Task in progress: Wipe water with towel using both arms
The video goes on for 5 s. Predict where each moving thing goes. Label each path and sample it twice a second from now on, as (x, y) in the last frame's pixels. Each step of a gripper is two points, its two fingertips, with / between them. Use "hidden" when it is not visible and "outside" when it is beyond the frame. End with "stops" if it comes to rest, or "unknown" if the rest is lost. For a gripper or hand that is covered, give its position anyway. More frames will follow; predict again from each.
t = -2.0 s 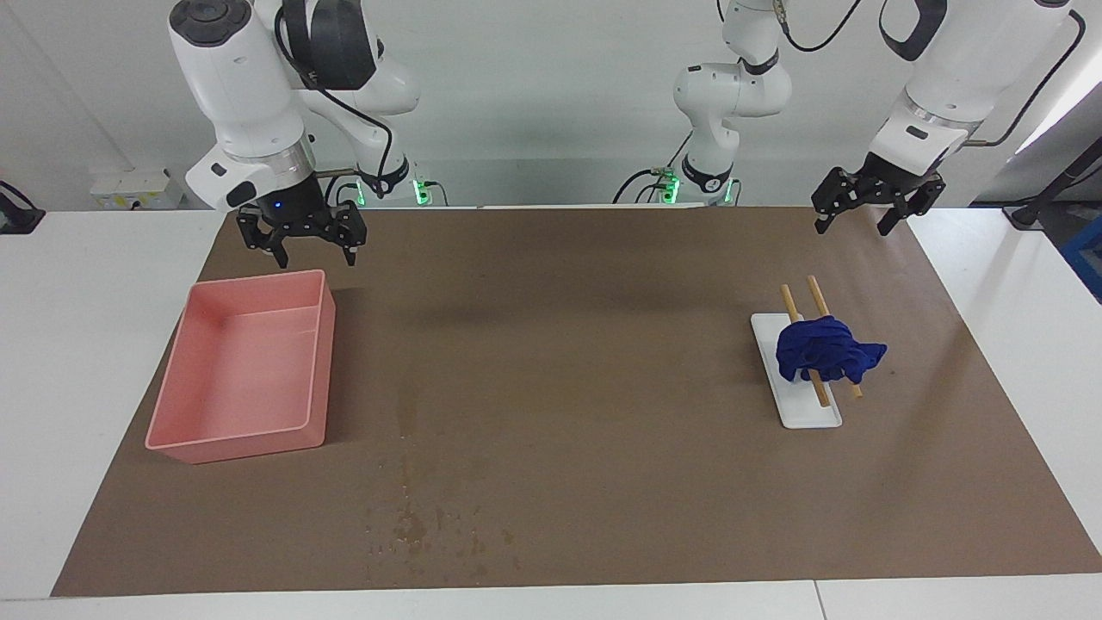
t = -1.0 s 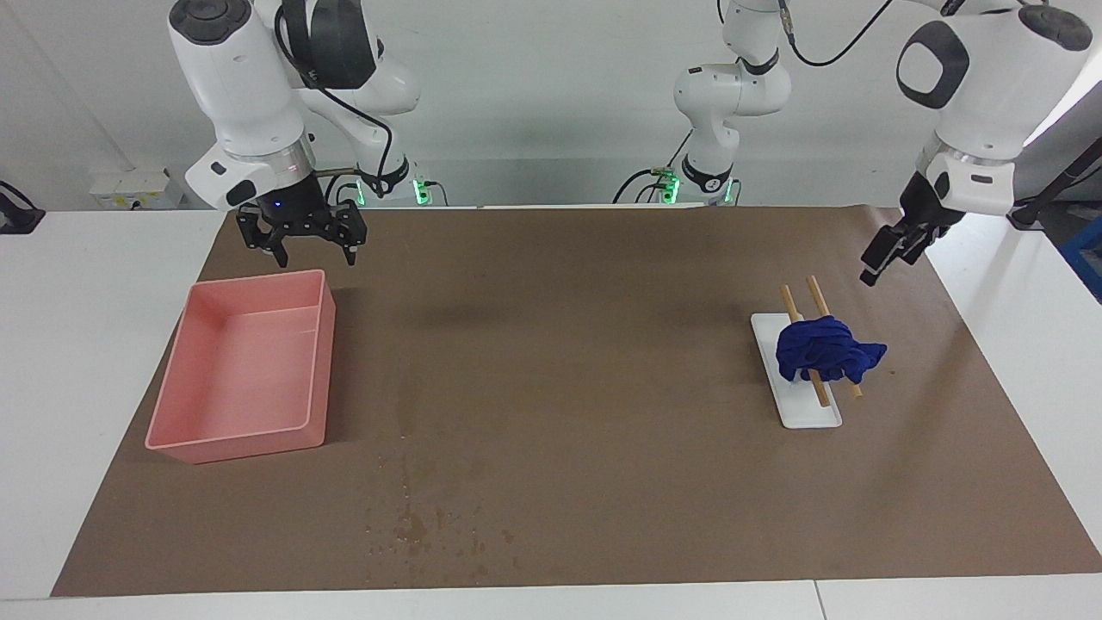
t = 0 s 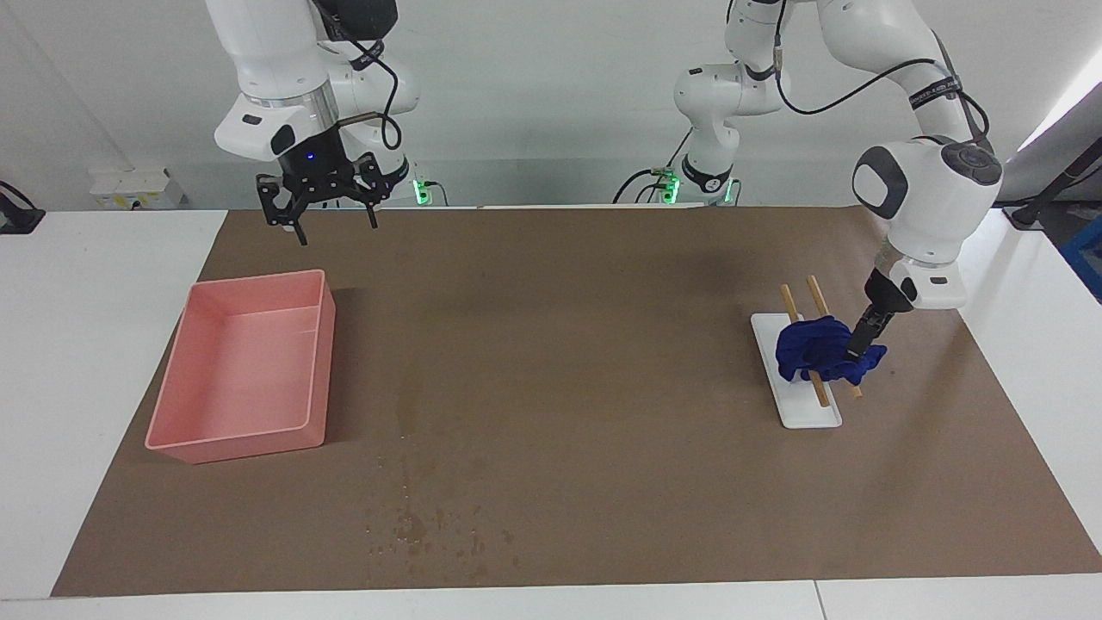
blue towel: (826, 350) (826, 350) (826, 351) (827, 350) (829, 350) (735, 350) (640, 331) (564, 308) (538, 305) stops
robot's left gripper: (857, 359)/(875, 331) (858, 367)/(871, 339) (854, 369)/(863, 350) (861, 361)/(863, 354) (861, 344)/(859, 339) (778, 318)/(772, 312) (651, 294)/(646, 287) (571, 277)/(567, 271) (551, 268)/(548, 262) (547, 256)/(544, 249) (545, 253)/(542, 246)
robot's right gripper: (300, 243)/(363, 224) (329, 244)/(385, 237) (338, 243)/(392, 239) (337, 244)/(391, 235) (338, 244)/(392, 235) (358, 242)/(408, 242) (456, 237)/(478, 255) (537, 236)/(529, 270) (544, 245)/(536, 281) (552, 264)/(551, 277) (551, 267)/(552, 274)

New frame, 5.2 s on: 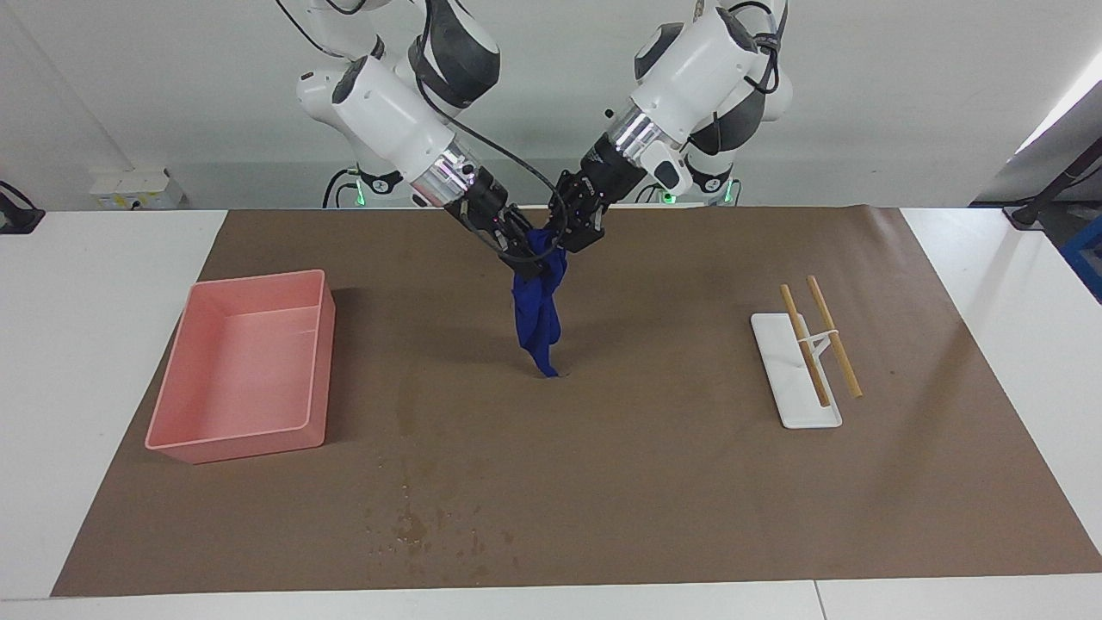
blue towel: (537, 301) (520, 303) (481, 305) (443, 313) (427, 332) (414, 351) (410, 368) (410, 386) (410, 401) stops
robot's left gripper: (543, 252)/(541, 245) (565, 262)/(554, 233) (686, 304)/(691, 281) (753, 288)/(804, 278) (805, 239)/(866, 239) (794, 243)/(854, 245) stops
robot's right gripper: (550, 267)/(551, 273) (555, 261)/(557, 268) (507, 256)/(514, 261) (404, 268)/(415, 268) (408, 309)/(419, 307) (388, 350)/(398, 349) (391, 385)/(402, 383) (394, 414)/(404, 412) (396, 426)/(404, 424) (395, 446)/(404, 444) (400, 440)/(407, 438)

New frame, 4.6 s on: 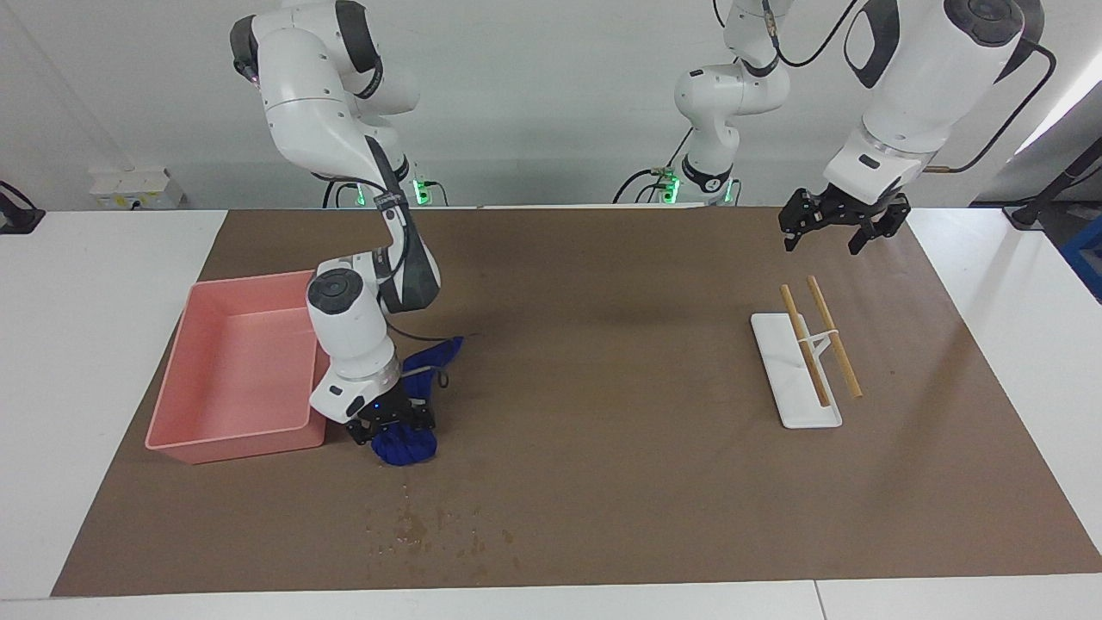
blue towel: (410, 415) (412, 406) (417, 387) (425, 370) (442, 376) (424, 393) (399, 417) (404, 438) (413, 433) (445, 425) (466, 420)
robot's right gripper: (396, 447)/(405, 445) (400, 433)/(406, 432) (405, 397)/(408, 396) (424, 366)/(427, 366) (458, 370)/(462, 371) (439, 400)/(442, 399) (399, 433)/(402, 432) (409, 461)/(413, 460) (439, 442)/(443, 442) (488, 420)/(490, 421) (516, 414)/(519, 415)

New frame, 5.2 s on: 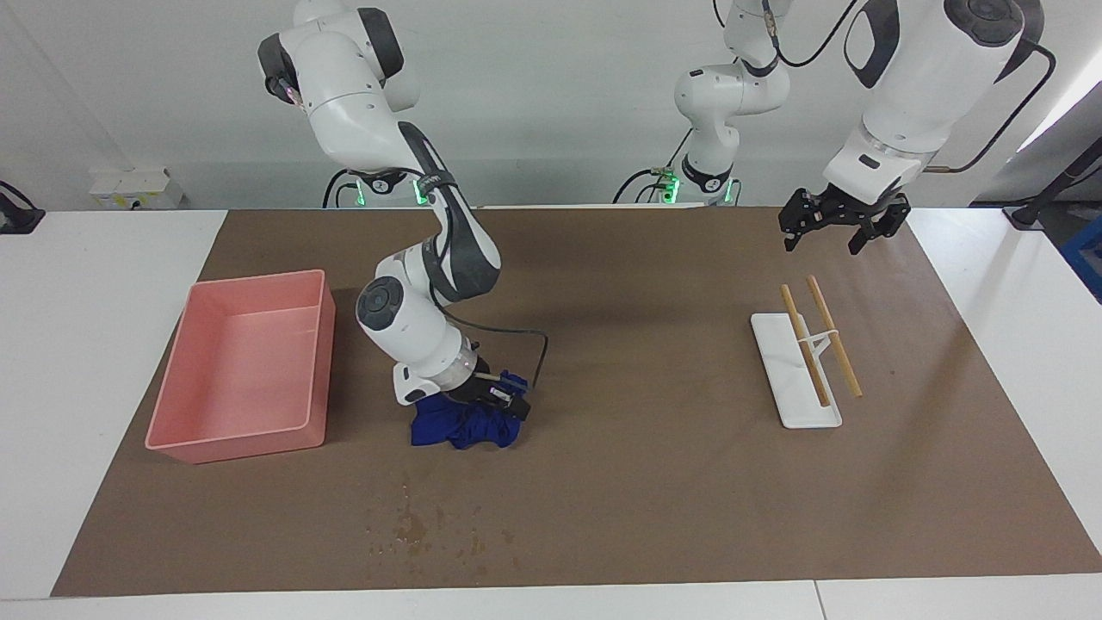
blue towel: (468, 419) (431, 370) (335, 308) (214, 274) (230, 340) (223, 348) (234, 351) (255, 370) stops
robot's right gripper: (501, 412)/(504, 413) (442, 356)/(446, 357) (323, 263)/(328, 262) (207, 249)/(213, 248) (218, 302)/(223, 301) (201, 313)/(206, 311) (193, 317)/(225, 309) (180, 303)/(244, 291) (184, 252)/(254, 240) (175, 213)/(249, 202) (208, 237)/(279, 227)

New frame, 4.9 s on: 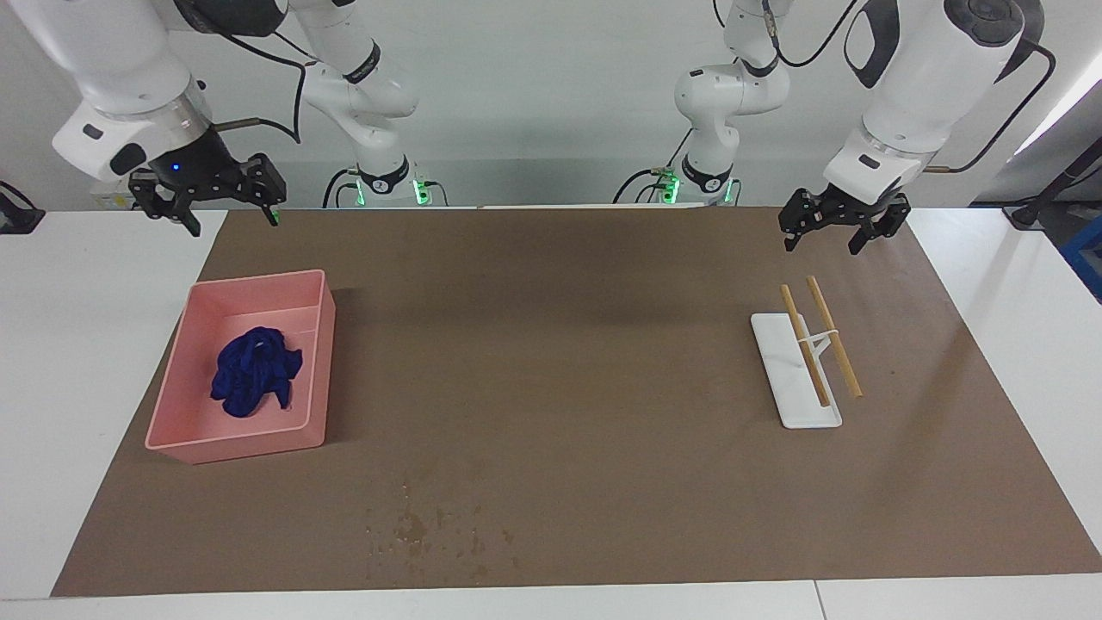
robot's right gripper: (202, 232)/(274, 223) (236, 257)/(304, 247) (256, 270)/(321, 262) (263, 264)/(325, 262) (245, 265)/(309, 264) (234, 266)/(298, 265) (242, 267)/(305, 264) stops

